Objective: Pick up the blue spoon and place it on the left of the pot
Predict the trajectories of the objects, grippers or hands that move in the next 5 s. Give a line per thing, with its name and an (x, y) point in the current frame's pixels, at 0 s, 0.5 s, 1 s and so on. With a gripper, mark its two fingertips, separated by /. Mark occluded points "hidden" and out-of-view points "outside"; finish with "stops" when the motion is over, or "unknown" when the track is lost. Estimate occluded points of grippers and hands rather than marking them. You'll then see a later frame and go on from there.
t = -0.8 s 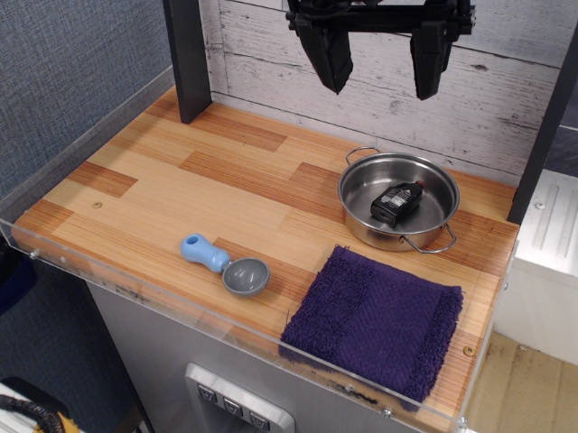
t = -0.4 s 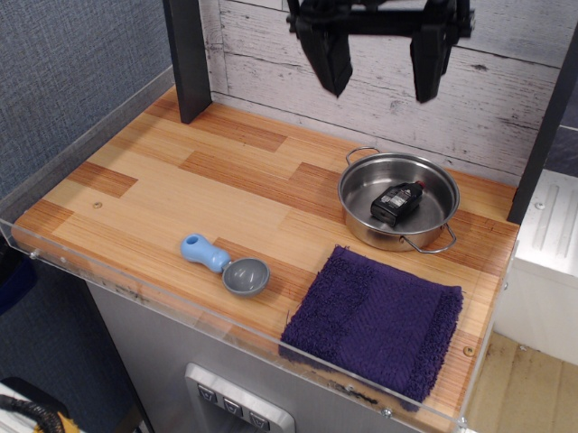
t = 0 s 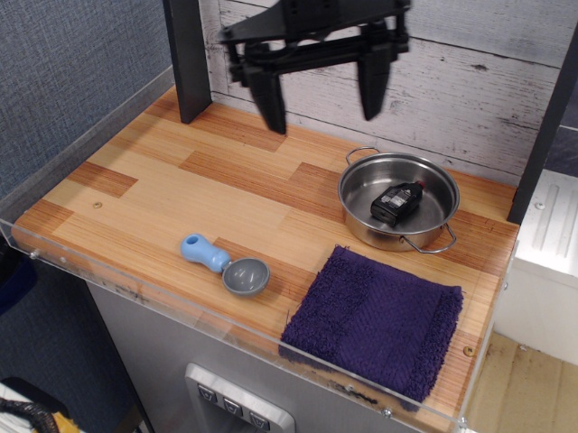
blue-handled spoon with gray scoop: (226, 265) (226, 265) (226, 265) (226, 265) (226, 265) (226, 265) (226, 265) (227, 267) (234, 251) (248, 188) (255, 132)
black robot gripper: (281, 133)/(369, 120) (235, 188)/(309, 156) (189, 242)/(248, 192) (170, 269)/(221, 215) (173, 277)/(219, 228) (182, 280)/(223, 239) (191, 284)/(227, 249) (200, 284)/(228, 257) (210, 266)/(233, 243) (225, 204)/(247, 181) (235, 149)/(254, 126)

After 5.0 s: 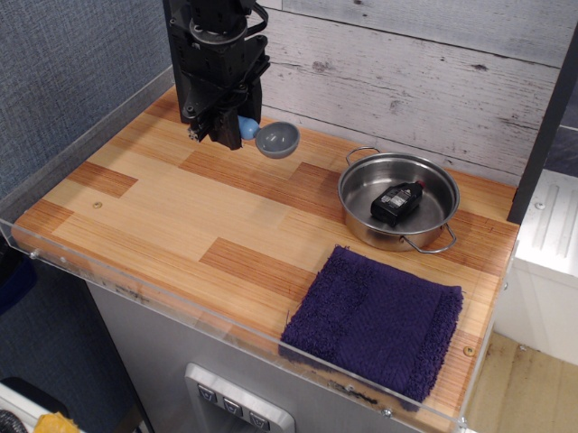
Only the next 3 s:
blue-handled spoon with gray scoop: (255, 132) (264, 118) (285, 133) (293, 149) stops
black robot gripper: (235, 149)/(254, 126) (245, 134)/(262, 113) (267, 146)/(283, 127) (274, 163)/(289, 144) (275, 167)/(293, 143) (270, 146)/(293, 114) (266, 126)/(294, 85)

